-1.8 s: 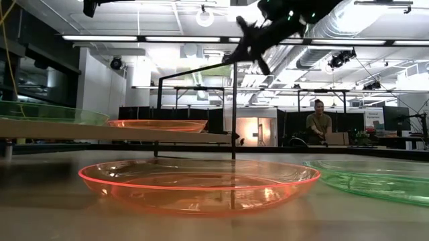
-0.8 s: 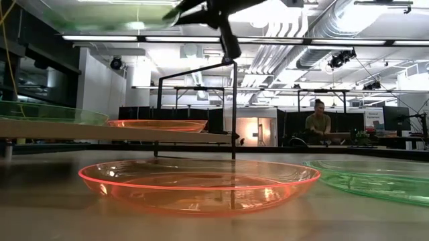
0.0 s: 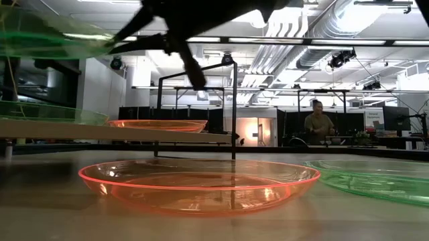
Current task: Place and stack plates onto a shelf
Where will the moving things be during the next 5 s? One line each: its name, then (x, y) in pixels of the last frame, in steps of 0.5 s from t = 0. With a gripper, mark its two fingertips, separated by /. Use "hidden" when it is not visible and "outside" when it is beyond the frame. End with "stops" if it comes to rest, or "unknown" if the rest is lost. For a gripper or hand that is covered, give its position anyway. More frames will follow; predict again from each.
translucent green plate: (37, 35) (37, 55) (37, 75) (35, 95) (32, 112) (33, 112) (34, 112) (34, 112) (33, 112) (28, 112) (28, 112)
translucent orange plate: (158, 126) (158, 126) (158, 126) (158, 126) (158, 126) (159, 126) (159, 126) (159, 126) (155, 125) (147, 125) (147, 125)
robot's left gripper: outside outside outside outside outside outside (155, 10)/(155, 5) (158, 114)/(158, 114) (149, 128)/(149, 128) (136, 106)/(136, 106) (164, 42)/(164, 42)
robot's right gripper: (110, 49)/(110, 49) (69, 73)/(69, 73) (96, 65)/(96, 65) (99, 70)/(102, 73) (129, 51)/(146, 72) (215, 67)/(216, 68) (278, 49)/(278, 49) (280, 51)/(280, 51) (283, 54)/(283, 54) (282, 54)/(282, 54) (281, 43)/(281, 43)

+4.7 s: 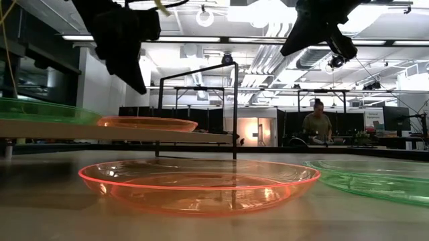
translucent green plate: (392, 180) (392, 180) (392, 180) (392, 180) (392, 180) (392, 180) (392, 180) (392, 180) (384, 177) (363, 150) (317, 62)
translucent orange plate: (199, 185) (199, 185) (199, 185) (199, 185) (199, 185) (199, 185) (199, 185) (199, 185) (180, 186) (140, 186) (131, 186)
robot's left gripper: (144, 93)/(144, 93) (164, 5)/(164, 5) outside outside outside outside outside outside outside outside outside
robot's right gripper: (282, 53)/(282, 53) (290, 36)/(290, 38) (300, 30)/(301, 65) (271, 104)/(282, 134) (346, 129)/(348, 143) (396, 142)/(382, 150) (418, 151)/(408, 167) (407, 167)/(405, 180) (407, 183)/(408, 184) (364, 113)/(364, 113) (329, 47)/(329, 47)

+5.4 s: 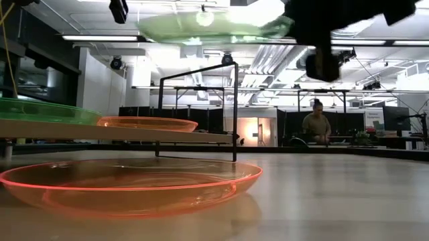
translucent green plate: (216, 28) (106, 65) (54, 88) (40, 100) (30, 109) stops
translucent orange plate: (131, 186) (131, 186) (131, 186) (131, 186) (131, 186) (131, 186) (131, 186) (131, 186) (131, 186) (140, 178) (189, 136)
robot's right gripper: (264, 34)/(264, 34) (160, 26)/(160, 26) (120, 53)/(120, 53) (113, 41)/(120, 56) outside/(127, 28) (295, 52)/(301, 91) (239, 113)/(265, 143) (238, 150)/(267, 176) (223, 162)/(254, 190) (240, 199)/(258, 212) (299, 186)/(299, 186)

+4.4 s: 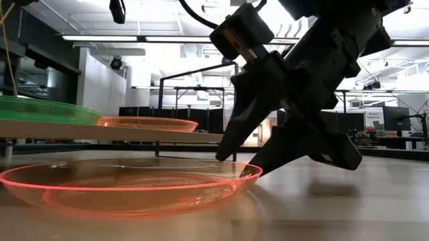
translucent orange plate: (131, 186) (179, 145) (228, 103) (248, 69) (169, 67) (156, 95) (149, 116) (147, 123) stops
robot's right gripper: (233, 192)/(256, 210) (277, 194)/(277, 194) (349, 133)/(349, 133) (305, 60)/(305, 60) (217, 67)/(217, 67) (199, 87)/(199, 87) (185, 68)/(195, 84) (218, 17)/(228, 39) outside/(265, 10) (302, 4)/(302, 5) (298, 18)/(298, 18)

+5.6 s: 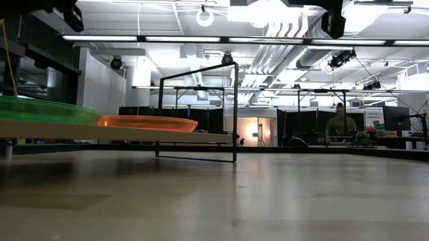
robot's left gripper: outside (102, 9)/(102, 9) (107, 33)/(107, 33) (107, 39)/(107, 39) (107, 39)/(107, 39) (107, 40)/(107, 39) (107, 39)/(107, 39) (107, 39)/(107, 39) (107, 47)/(107, 47) (107, 52)/(107, 52) (107, 53)/(107, 53)
robot's right gripper: outside outside outside (324, 20)/(324, 20) (347, 36)/(347, 36) (344, 56)/(344, 56) (353, 53)/(353, 53) stops

